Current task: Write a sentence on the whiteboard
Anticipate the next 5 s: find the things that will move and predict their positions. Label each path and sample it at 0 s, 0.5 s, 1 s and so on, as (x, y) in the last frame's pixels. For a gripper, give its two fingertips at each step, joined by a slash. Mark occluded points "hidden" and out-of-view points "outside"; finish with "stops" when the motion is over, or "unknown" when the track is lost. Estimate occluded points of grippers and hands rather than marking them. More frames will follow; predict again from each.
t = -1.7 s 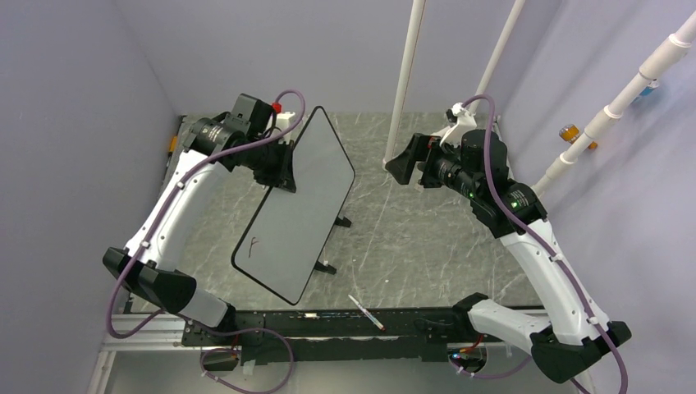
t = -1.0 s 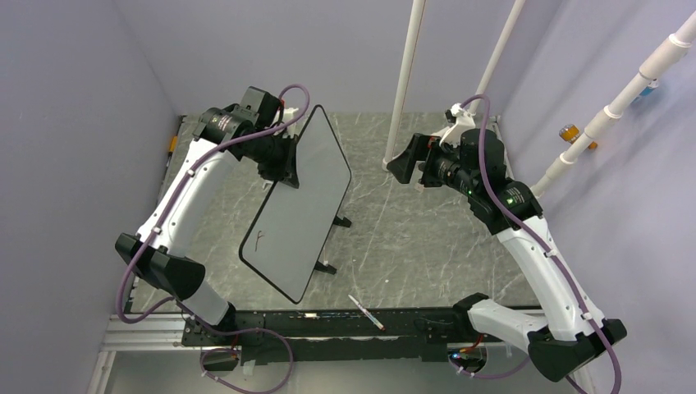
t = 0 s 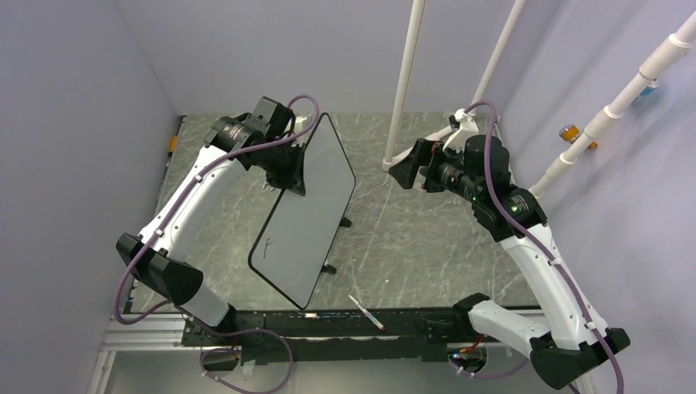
white marker with red end: (367, 312) (367, 312) (367, 312) (367, 312) (367, 312) (367, 312) (367, 312) (367, 312) (365, 313) (363, 313) (354, 285)
robot's left gripper: (304, 192)/(304, 192) (297, 188)/(301, 188) (288, 185)/(300, 187) (281, 180)/(300, 186) (277, 172)/(304, 181) (272, 167)/(300, 177) (269, 168)/(298, 178) (264, 166)/(294, 177) stops
robot's right gripper: (391, 169)/(421, 170) (386, 175)/(414, 175) (380, 177)/(407, 176) (378, 184)/(405, 183) (377, 191)/(403, 189) (369, 220)/(391, 213) (357, 273)/(373, 262) (360, 303)/(374, 293) (358, 310)/(368, 302) (358, 309)/(360, 308) (344, 277)/(346, 276)

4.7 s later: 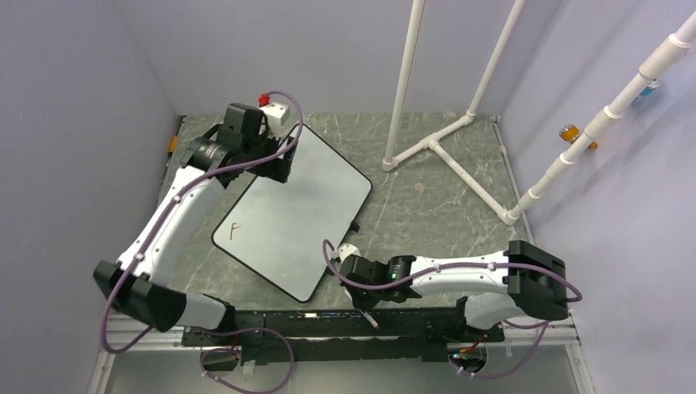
white marker with red end: (361, 308) (347, 264) (337, 242) (334, 238) (330, 235) (329, 222) (332, 201) (340, 173) (344, 159) stops
robot's left gripper: (257, 159)/(289, 171) (276, 168)/(300, 186) (307, 191)/(313, 213) (317, 203)/(319, 221) (322, 210)/(323, 218) (323, 213)/(323, 213) (318, 185)/(318, 185) (317, 152)/(317, 152) (321, 140)/(321, 140) stops
robot's right gripper: (356, 303)/(357, 302) (341, 257)/(342, 255) (332, 236)/(333, 235) (325, 229)/(326, 228) (323, 228)/(323, 226) (322, 228)/(325, 219) (339, 201)/(350, 182) (347, 166)/(350, 154) (347, 165)/(346, 154) (342, 160)/(342, 152) (338, 156)/(338, 152)

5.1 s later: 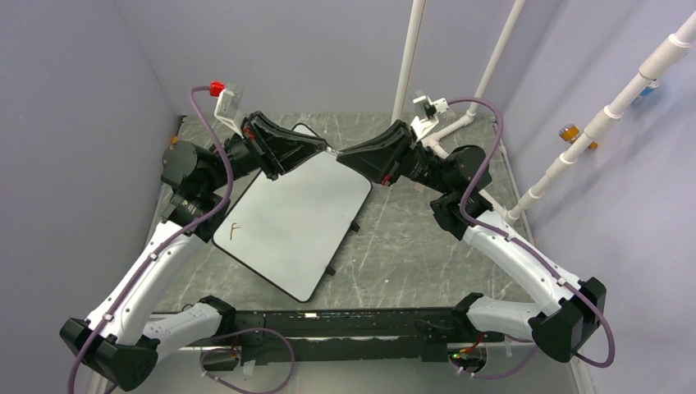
white marker with red end: (347, 157) (351, 158) (359, 159) (365, 177) (367, 195) (366, 204) (364, 207) (361, 210) (342, 214) (301, 219) (277, 229)
robot's left gripper: (324, 142)/(324, 142) (322, 138)/(325, 149) (290, 143)/(308, 163) (244, 163)/(274, 168) (224, 177)/(254, 178) (240, 184)/(258, 182) (258, 193)/(266, 192) (272, 188)/(272, 188) (282, 183)/(282, 183) stops
robot's right gripper: (338, 155)/(337, 152) (338, 155)/(338, 153) (347, 152)/(348, 150) (360, 173)/(361, 172) (360, 197)/(362, 196) (359, 204)/(361, 203) (357, 206)/(358, 205) (354, 208)/(356, 207) (332, 216)/(333, 214) (288, 217)/(291, 215) (264, 229)/(267, 227)

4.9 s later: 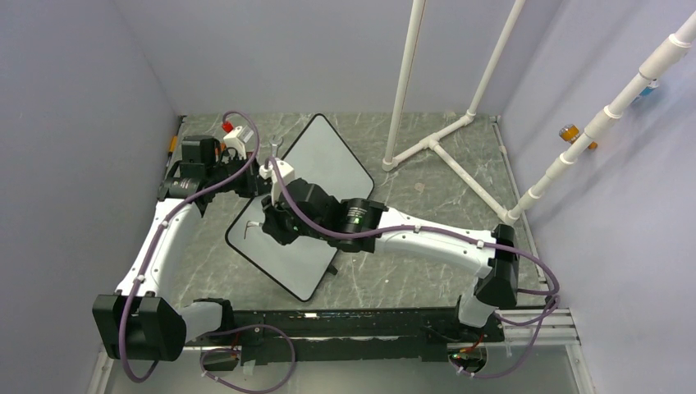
white marker with red end: (277, 227) (274, 233) (274, 233) (275, 237) (277, 245) (279, 248) (288, 220) (284, 229) (280, 230) (285, 237) (282, 228)
robot's right gripper: (265, 227)/(268, 225) (264, 232)/(267, 230) (262, 231)/(265, 229) (268, 238)/(271, 236) (275, 246)/(278, 244) (268, 248)/(271, 246) (279, 219)/(282, 217) (272, 228)/(274, 226) (270, 232)/(273, 230) (276, 238)/(279, 236) (271, 229)/(274, 227)

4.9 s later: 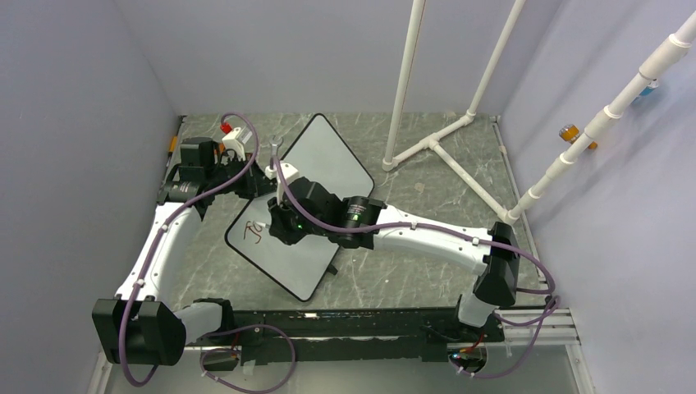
white marker with red end: (282, 229) (284, 227) (286, 224) (283, 221) (281, 226) (287, 230) (291, 214) (285, 226) (284, 223) (283, 224) (290, 238)
robot's right gripper: (272, 230)/(275, 228) (272, 230)/(275, 228) (278, 222)/(280, 220) (273, 219)/(276, 217) (278, 230)/(280, 228) (284, 234)/(286, 232) (287, 216)/(289, 216) (279, 229)/(281, 229) (277, 225)/(279, 225) (277, 226)/(279, 227) (285, 241)/(287, 241)

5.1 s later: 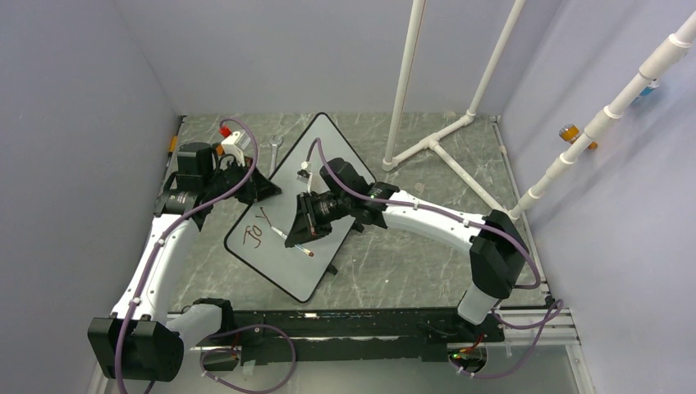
black-framed whiteboard: (306, 208) (305, 208) (303, 208) (299, 209) (299, 210) (313, 211) (328, 213) stops
white marker with red end: (293, 242) (303, 241) (318, 234) (329, 233) (331, 234) (336, 233) (342, 233) (349, 232) (353, 226) stops
robot's left gripper: (279, 189)/(279, 189) (279, 189)/(279, 189) (277, 185)/(277, 185) (266, 185)/(272, 185) (259, 179)/(269, 181) (280, 179)/(290, 182) (297, 172)/(312, 179) (284, 154)/(306, 171) (306, 181)/(316, 214) (334, 197)/(334, 222) (336, 213)/(336, 213)
robot's right gripper: (286, 244)/(288, 244) (301, 243)/(302, 243) (312, 238)/(314, 237) (322, 235)/(324, 235) (325, 236)/(327, 235) (330, 233)/(332, 232) (337, 233)/(339, 233) (342, 235)/(345, 235) (347, 225)/(349, 224) (343, 225)/(345, 224) (342, 222)/(345, 220)

